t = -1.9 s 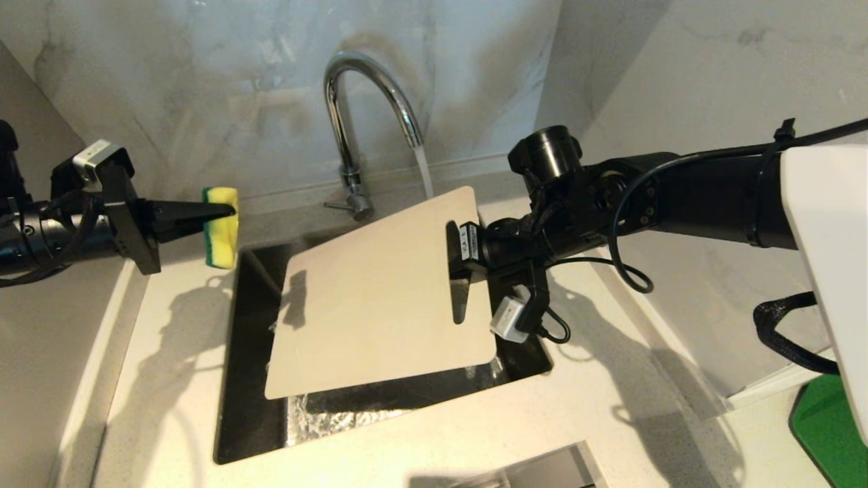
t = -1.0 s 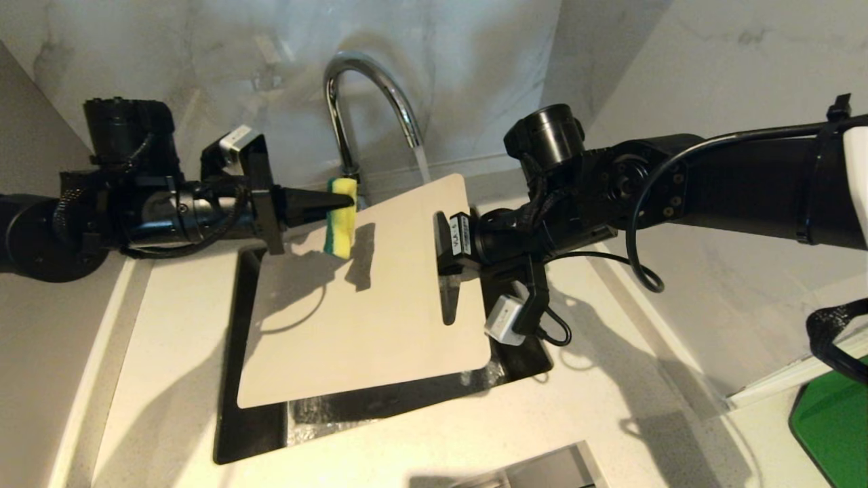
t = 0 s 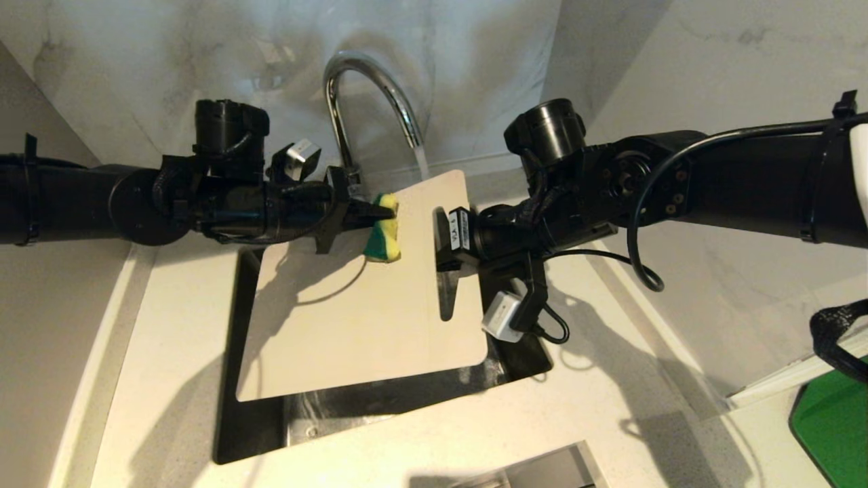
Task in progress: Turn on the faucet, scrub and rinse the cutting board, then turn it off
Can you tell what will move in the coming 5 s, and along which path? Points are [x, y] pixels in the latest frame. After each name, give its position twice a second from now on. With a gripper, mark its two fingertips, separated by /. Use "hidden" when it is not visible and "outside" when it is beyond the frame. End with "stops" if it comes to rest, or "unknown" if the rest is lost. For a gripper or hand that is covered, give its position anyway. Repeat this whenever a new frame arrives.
beige cutting board: [368, 294] [381, 297] [388, 297] [386, 297] [383, 295] [376, 292] [379, 289] [389, 285] [392, 274] [389, 273] [382, 272]
yellow and green sponge: [384, 228] [362, 256] [331, 285] [295, 309] [293, 306] [348, 294] [363, 302] [351, 320] [309, 343] [286, 352] [288, 332]
robot's left gripper: [388, 219]/[388, 218] [365, 249]/[366, 248] [334, 282]/[335, 282] [296, 305]/[296, 304] [292, 303]/[293, 302] [361, 280]/[362, 279] [389, 287]/[390, 286] [359, 312]/[360, 311] [316, 337]/[317, 336] [291, 345]/[292, 344] [290, 327]/[291, 326]
robot's right gripper: [435, 267]/[430, 265] [435, 267]/[430, 265] [431, 266]/[427, 264] [431, 265]/[427, 264] [431, 265]/[427, 263] [431, 263]/[427, 261] [432, 262]/[428, 260] [431, 260]/[427, 258] [428, 249]/[424, 246] stops

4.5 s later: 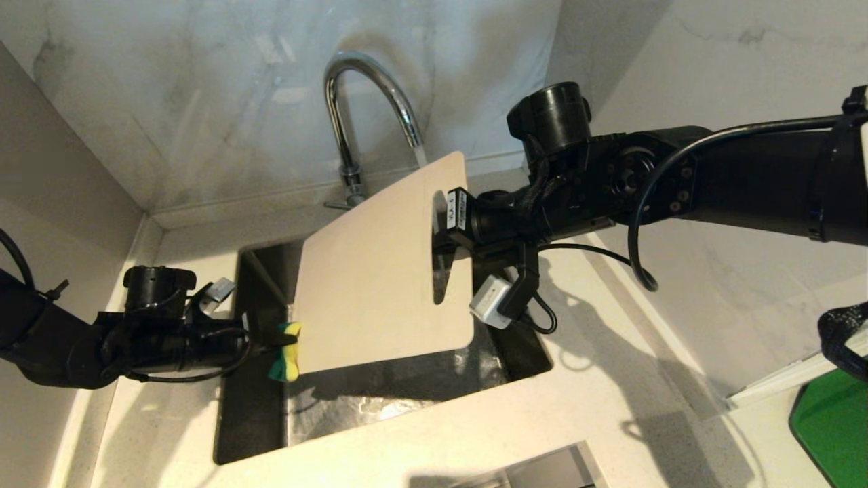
beige cutting board: [389, 272] [381, 272] [361, 271] [356, 274] [353, 280] [363, 285] [371, 285] stops
yellow and green sponge: [285, 352] [292, 327] [345, 254] [373, 207] [383, 212] [361, 232] [320, 264] [297, 291] [281, 317] [266, 344] [262, 346]
robot's left gripper: [291, 344]/[292, 344] [292, 325]/[292, 324] [354, 246]/[354, 245] [381, 195]/[382, 193] [391, 204]/[392, 203] [362, 226]/[362, 225] [319, 263]/[319, 262] [290, 281]/[290, 280] [274, 301]/[275, 300] [272, 337]/[272, 337] [273, 338]/[273, 337]

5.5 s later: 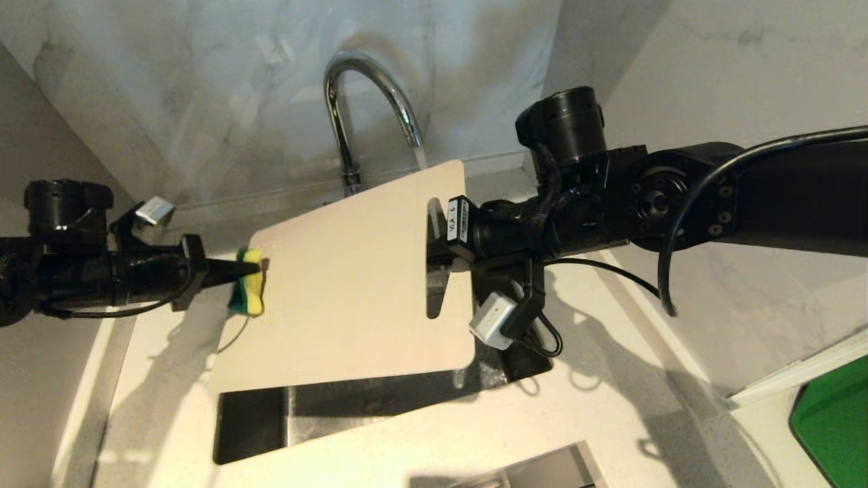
beige cutting board: [357, 286] [362, 303] [373, 321] [416, 326] [459, 332] [501, 332] [539, 312] [574, 296] [598, 300] [618, 306] [632, 294]
yellow and green sponge: [248, 282] [227, 255] [212, 235] [213, 239] [214, 242] [215, 246] [218, 252] [220, 256] stops
robot's left gripper: [252, 273]/[253, 273] [223, 230]/[223, 229] [216, 226]/[216, 225] [215, 233]/[216, 232] [219, 237]/[219, 236] [222, 238]/[222, 237] [224, 244]/[225, 243] [225, 248]/[226, 247] stops
robot's right gripper: [426, 259]/[421, 257] [438, 271]/[433, 268] [458, 301]/[454, 298] [496, 346]/[492, 343] [536, 341]/[532, 337] [586, 328]/[584, 323] [618, 313]/[616, 306] [651, 308]/[650, 301] [673, 324]/[673, 317] [687, 337]/[687, 330] [685, 326]/[685, 319]

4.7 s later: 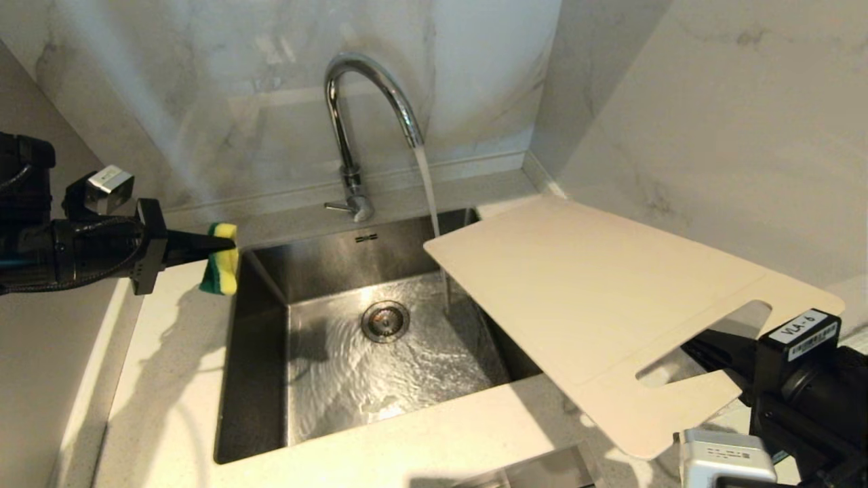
beige cutting board: [624, 309] [635, 290] [632, 323] [633, 361] [624, 378] [605, 386] [584, 388] [560, 393] stops
yellow and green sponge: [221, 259] [225, 259] [225, 260] [231, 262] [235, 264] [240, 259] [247, 254] [255, 251] [262, 253] stops
robot's left gripper: [226, 251]/[226, 249] [229, 251]/[230, 250] [231, 251]/[231, 250] [237, 254]/[237, 253] [241, 256]/[242, 255] [248, 255]/[249, 253] [252, 245]/[252, 244] [260, 242]/[261, 241] [268, 244]/[268, 243] stops
robot's right gripper: [686, 337]/[685, 330] [683, 331]/[683, 324] [677, 366]/[677, 359] [674, 401]/[674, 394] [669, 422]/[668, 415] [651, 481]/[648, 470] outside outside outside outside outside

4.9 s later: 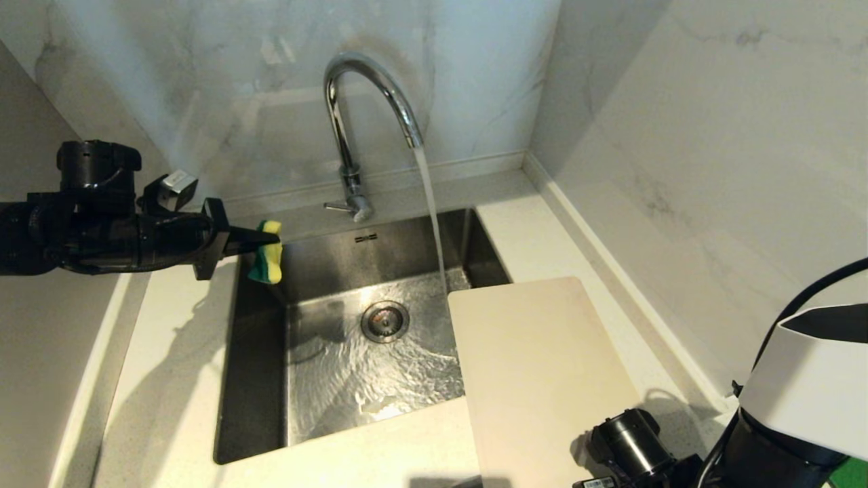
yellow and green sponge: [266, 252] [264, 247] [256, 243] [243, 235] [239, 233] [239, 235] [239, 237] [243, 239] [247, 241] [252, 243] [257, 244]
robot's left gripper: [271, 244]/[272, 243] [271, 239]/[271, 238] [262, 236]/[263, 235] [248, 226]/[249, 225] [243, 221]/[243, 220] [246, 226]/[247, 225] [247, 228]/[247, 227] [253, 230]/[253, 229] [253, 231]/[254, 229] [261, 231]/[261, 230] [261, 235]/[262, 233]
robot's right gripper: outside outside outside outside/[580, 470] [559, 447]/[563, 396] [540, 318]/[540, 317] [542, 198]/[542, 198] [582, 138]/[583, 138] [641, 82]/[643, 82] [801, 10]/[802, 9] outside

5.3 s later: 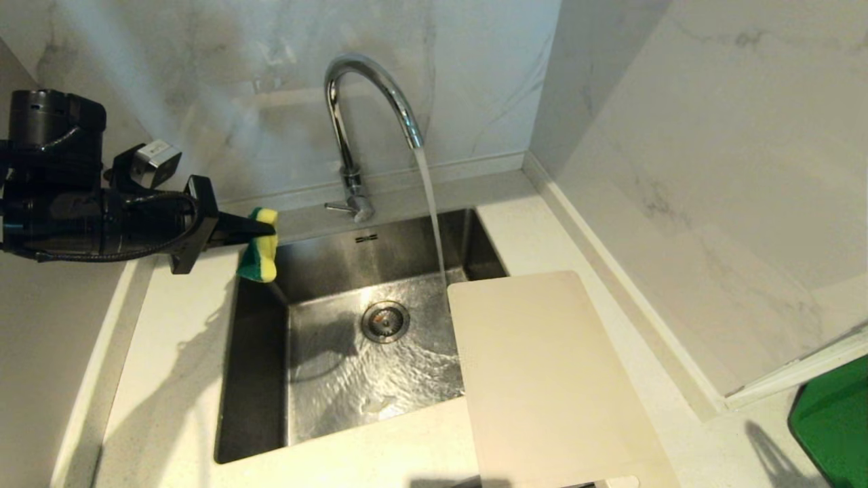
yellow and green sponge: [259, 245] [263, 250] [266, 255] [272, 260] [276, 264] [280, 266] [280, 267] [263, 282] [214, 314] [190, 338] [177, 358]
robot's left gripper: [266, 236]/[267, 234] [271, 240]/[272, 239] [275, 245]/[276, 244] [279, 251]/[280, 250] [284, 254]/[285, 253] [286, 256]/[287, 255] [290, 257]/[291, 256] [273, 267]/[274, 266] [221, 303]/[223, 302] [196, 338]/[197, 338] [187, 349]/[189, 349]

